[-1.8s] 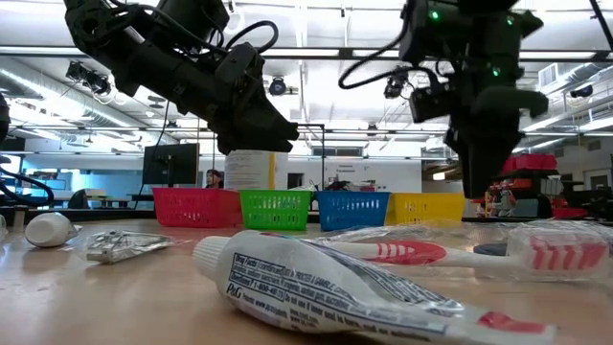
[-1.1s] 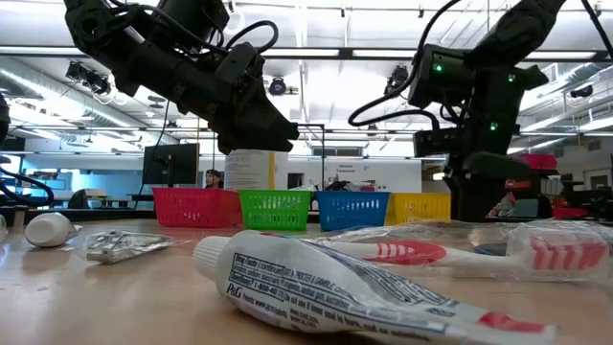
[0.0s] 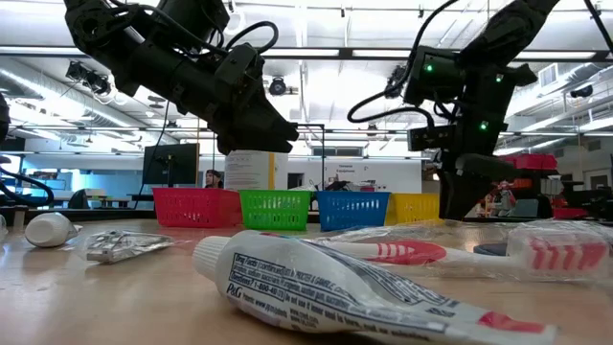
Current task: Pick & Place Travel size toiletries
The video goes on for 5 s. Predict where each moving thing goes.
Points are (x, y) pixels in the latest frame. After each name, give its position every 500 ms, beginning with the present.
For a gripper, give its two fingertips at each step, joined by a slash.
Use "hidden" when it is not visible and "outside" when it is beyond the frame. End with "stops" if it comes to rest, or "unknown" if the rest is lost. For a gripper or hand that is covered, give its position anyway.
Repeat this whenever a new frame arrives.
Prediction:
small silver nail clipper: (466, 233) (466, 233) (466, 231) (445, 216) (425, 200) (405, 185) hidden hidden hidden hidden hidden
robot's left gripper: (291, 149)/(297, 137) (291, 149)/(297, 137) (291, 149)/(297, 137) (291, 149)/(297, 137) (292, 148)/(298, 136) (292, 148)/(298, 136) (295, 142)/(300, 128) (214, 104)/(221, 93) (154, 109)/(159, 104) (112, 124)/(118, 119) (103, 121)/(115, 115)
robot's right gripper: (451, 225)/(444, 218) (452, 233)/(445, 227) (457, 232)/(454, 230) (435, 179)/(434, 177) (420, 182)/(421, 181) (414, 189)/(415, 188) (398, 177)/(400, 176) (355, 113)/(353, 119) (354, 116)/(353, 120) (333, 70)/(334, 74) (332, 68)/(334, 70)

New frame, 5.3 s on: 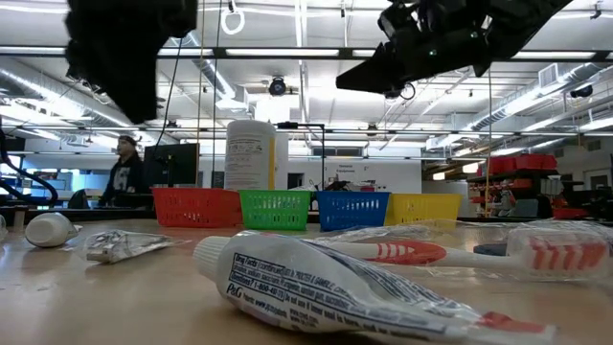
dark blue razor: (542, 250) (542, 250) (542, 250) (543, 250) (544, 250) (546, 250) (546, 248) (510, 225) (430, 175) (350, 126) (315, 111)
robot's left gripper: (141, 123)/(153, 118) (247, 92)/(253, 87) (278, 69)/(283, 59) (271, 66)/(272, 52) (264, 81)/(265, 69) (263, 86)/(264, 74) (284, 63)/(285, 44) (287, 59)/(289, 40) (289, 51)/(285, 30) (292, 82)/(289, 65) (290, 102)/(290, 93)
robot's right gripper: (337, 81)/(337, 85) (437, 123)/(425, 135) (599, 215)/(561, 226) (603, 230)/(565, 230) (607, 221)/(579, 220) outside/(610, 242) outside (580, 214)/(572, 214) (404, 149)/(402, 149) (319, 116)/(319, 117) (316, 116)/(316, 117)

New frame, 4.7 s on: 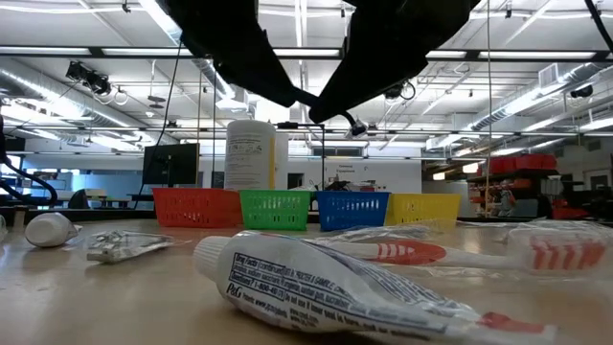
dark blue razor: (318, 106) (312, 114) (307, 122) (281, 136) (238, 150) (219, 169) (221, 175) (224, 175) hidden hidden hidden
red basket: (197, 207) (197, 207) (197, 207) (197, 207) (197, 207) (197, 207) (197, 207) (201, 207) (209, 208) stops
robot's left gripper: (291, 101)/(288, 89) (290, 100)/(289, 95) (282, 110)/(283, 107) (260, 133)/(262, 132) (227, 143)/(231, 144) (212, 165)/(216, 167) (219, 171)/(224, 172) (222, 170)/(226, 171) (220, 197)/(224, 199) (212, 198)/(222, 203) (260, 125)/(268, 126)
robot's right gripper: (317, 116)/(317, 117) (315, 117)/(315, 117) (315, 118)/(314, 119) (317, 113)/(316, 114) (347, 118)/(344, 120) (347, 118)/(344, 120) (347, 119)/(344, 121) (347, 120)/(344, 122) (341, 124)/(338, 125) (338, 135)/(335, 135) (348, 145)/(346, 146)

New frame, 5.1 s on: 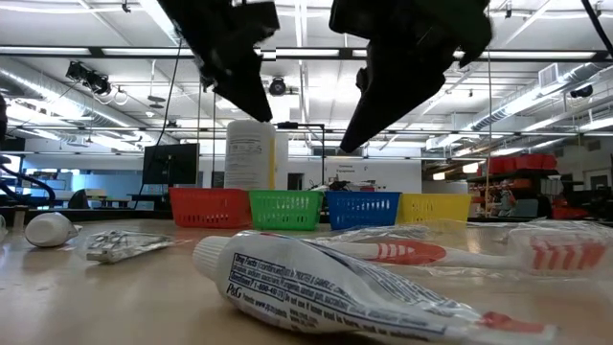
wrapped red and white toothbrush: (444, 252) (444, 252) (444, 252) (444, 252) (437, 251) (418, 247) (393, 238) (326, 171) (275, 121) (256, 91) (253, 74)
robot's left gripper: (264, 119)/(269, 119) (247, 101)/(248, 95) (244, 99)/(246, 91) (243, 99)/(247, 91) (240, 97)/(243, 88) (240, 97)/(243, 88) (240, 97)/(243, 88) (242, 96)/(245, 88) (266, 72)/(267, 61) (262, 74)/(261, 62) (261, 73)/(261, 61)
robot's right gripper: (351, 145)/(349, 147) (425, 165)/(414, 172) (549, 176)/(505, 189) outside/(553, 218) (558, 235)/(510, 231) (519, 256)/(487, 243) (502, 248)/(485, 242) (446, 222)/(436, 219) (356, 160)/(354, 160) (320, 112)/(321, 111) (319, 105)/(321, 102)

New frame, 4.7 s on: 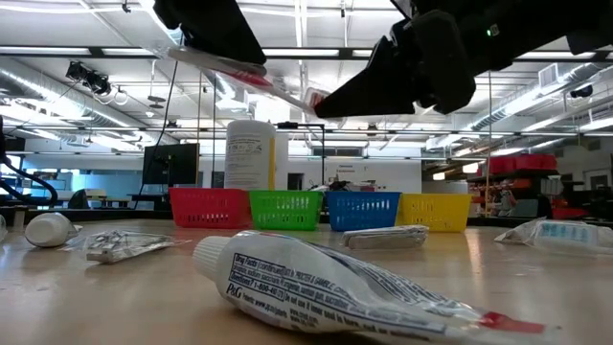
wrapped red and white toothbrush: (252, 80) (255, 70) (256, 65) (253, 77) (261, 102) (281, 154) (288, 174) (291, 185) (293, 195) stops
robot's left gripper: (261, 73)/(260, 61) (261, 74)/(260, 62) (262, 73)/(261, 69) (247, 91)/(248, 89) (266, 117)/(270, 116) (294, 163)/(299, 163) (299, 192)/(306, 192) (303, 195)/(313, 195) (295, 186)/(309, 185) (282, 109)/(289, 106) (239, 88)/(241, 83)
robot's right gripper: (319, 111)/(320, 109) (314, 90)/(316, 88) (313, 91)/(317, 89) (337, 144)/(339, 139) (345, 175)/(345, 170) (340, 169)/(341, 166) (338, 168)/(339, 165) (339, 168)/(339, 165) (339, 168)/(339, 165) (339, 171)/(338, 168) (383, 221)/(374, 216)

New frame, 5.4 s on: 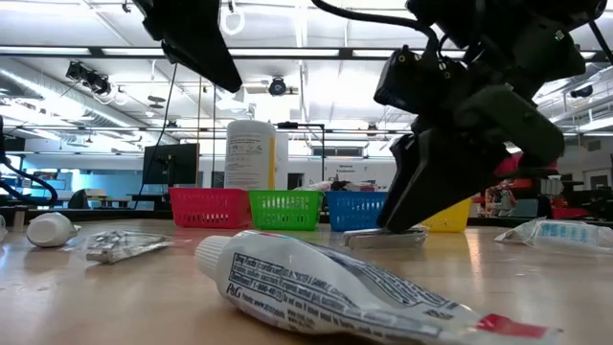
small white toiletry tube: (538, 232) (538, 232) (538, 232) (538, 232) (538, 232) (535, 231) (479, 200) hidden hidden hidden hidden
robot's left gripper: (235, 89)/(237, 84) (235, 89)/(237, 85) (235, 89)/(237, 84) (236, 88)/(238, 83) (236, 88)/(238, 83) (236, 87)/(238, 83) (230, 36)/(233, 29) (230, 28)/(234, 22) (231, 29)/(235, 23) (233, 34)/(238, 28) (237, 50)/(242, 46)
robot's right gripper: (393, 227)/(382, 223) (414, 245)/(402, 237) (490, 194)/(473, 192) (592, 225)/(568, 216) (582, 247)/(559, 237) (577, 248)/(564, 242) (518, 228)/(510, 223) (355, 117)/(360, 117) (352, 174)/(357, 173) (358, 189)/(365, 187) (342, 145)/(342, 152)

